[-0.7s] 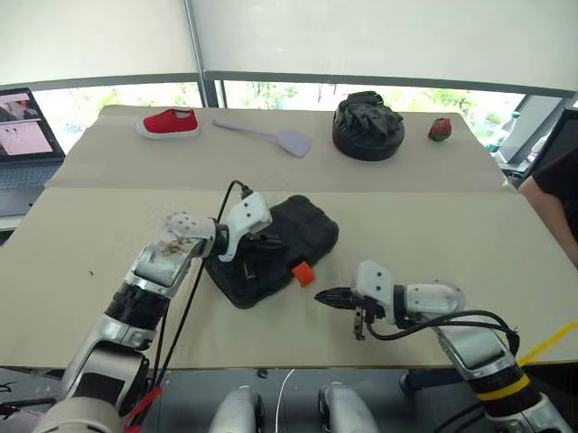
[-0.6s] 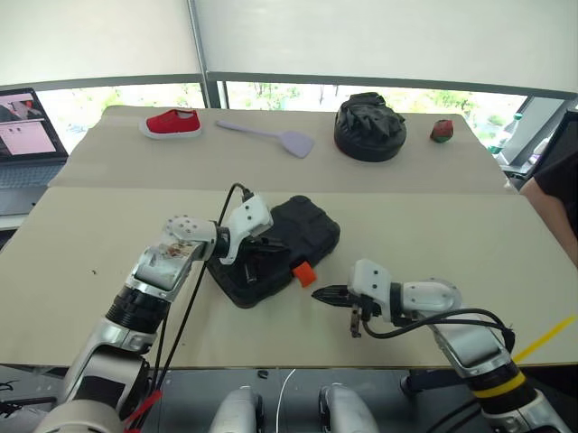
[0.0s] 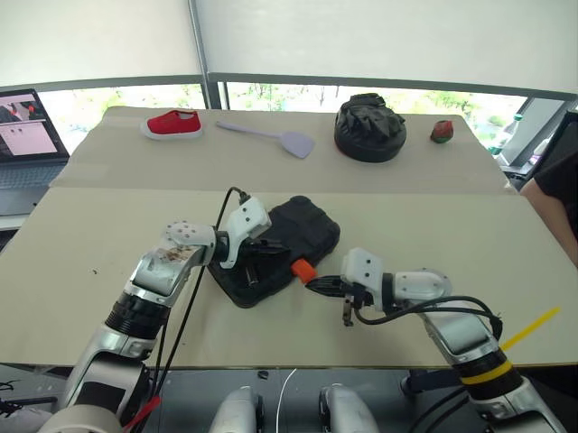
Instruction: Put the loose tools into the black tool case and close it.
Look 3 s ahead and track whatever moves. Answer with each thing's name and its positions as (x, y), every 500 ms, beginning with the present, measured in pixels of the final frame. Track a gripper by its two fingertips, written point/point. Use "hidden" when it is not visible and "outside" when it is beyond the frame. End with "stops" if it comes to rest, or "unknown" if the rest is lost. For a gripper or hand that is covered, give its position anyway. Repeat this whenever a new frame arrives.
orange tool case latch: (304, 272) (302, 272) (296, 270) (292, 269) stops
left gripper: (290, 251)/(289, 248) (287, 251)/(286, 248) (284, 251)/(283, 248) (280, 251)/(279, 248) (265, 256)/(259, 246) (242, 264)/(227, 242) (219, 272)/(195, 238)
right gripper: (305, 287)/(306, 284) (308, 281)/(309, 278) (300, 278)/(301, 275) (294, 279)/(295, 277) (303, 281)/(306, 272) (321, 282)/(326, 263) (339, 284)/(347, 253)

